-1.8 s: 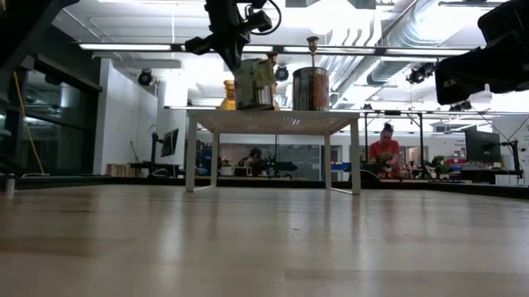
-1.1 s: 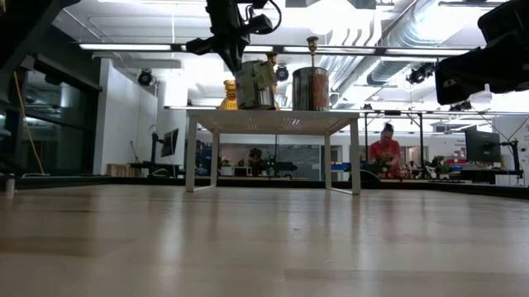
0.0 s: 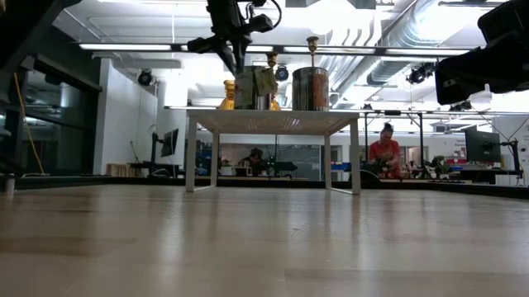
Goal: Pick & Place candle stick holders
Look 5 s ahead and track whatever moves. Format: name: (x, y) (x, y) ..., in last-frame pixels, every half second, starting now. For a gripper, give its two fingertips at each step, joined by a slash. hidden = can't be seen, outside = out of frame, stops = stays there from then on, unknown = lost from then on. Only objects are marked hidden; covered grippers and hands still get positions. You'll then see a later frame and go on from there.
tin can with green label: (252, 87) (252, 87) (252, 87) (252, 87) (252, 87) (252, 87) (255, 88) (260, 88) (265, 88) (269, 88) (273, 88)
robot's left gripper: (235, 78)/(239, 77) (232, 72)/(244, 68) (232, 49)/(235, 48) (233, 64)/(233, 64) (235, 83)/(235, 83) (230, 94)/(230, 94) (237, 100)/(237, 100) (244, 99)/(244, 99) (247, 99)/(247, 99) (252, 99)/(252, 99) (254, 95)/(254, 95)

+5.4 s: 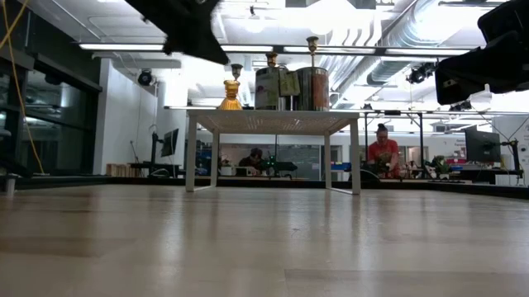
robot's left gripper: (231, 64)/(231, 64) (141, 56)/(141, 56) (20, 34)/(20, 34) outside outside outside outside outside outside outside outside

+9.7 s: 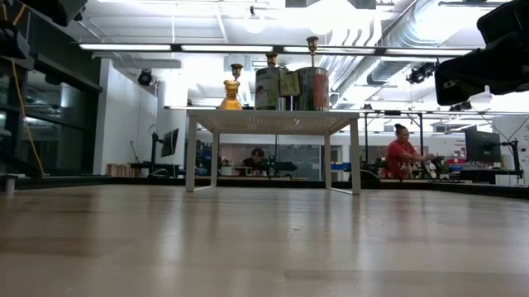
silver tin can with tag: hidden hidden hidden (17, 149) (90, 155) (155, 102) (193, 74) (214, 68) (221, 75) (223, 81) (221, 85)
robot's left gripper: outside outside outside (25, 106)/(25, 106) (95, 117)/(95, 117) (144, 83)/(144, 83) (179, 60)/(179, 60) (198, 50)/(198, 50) (206, 62)/(206, 62) (205, 67)/(205, 67) (205, 74)/(205, 74)

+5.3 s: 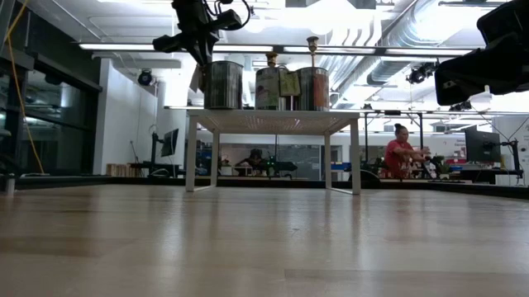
robot's left gripper: (207, 76)/(207, 76) (211, 77)/(211, 77) (213, 77)/(213, 77) (213, 77)/(214, 77) (213, 77)/(222, 74) (206, 54)/(217, 48) (201, 12)/(207, 4) outside (166, 3)/outside (137, 34)/(126, 19) outside

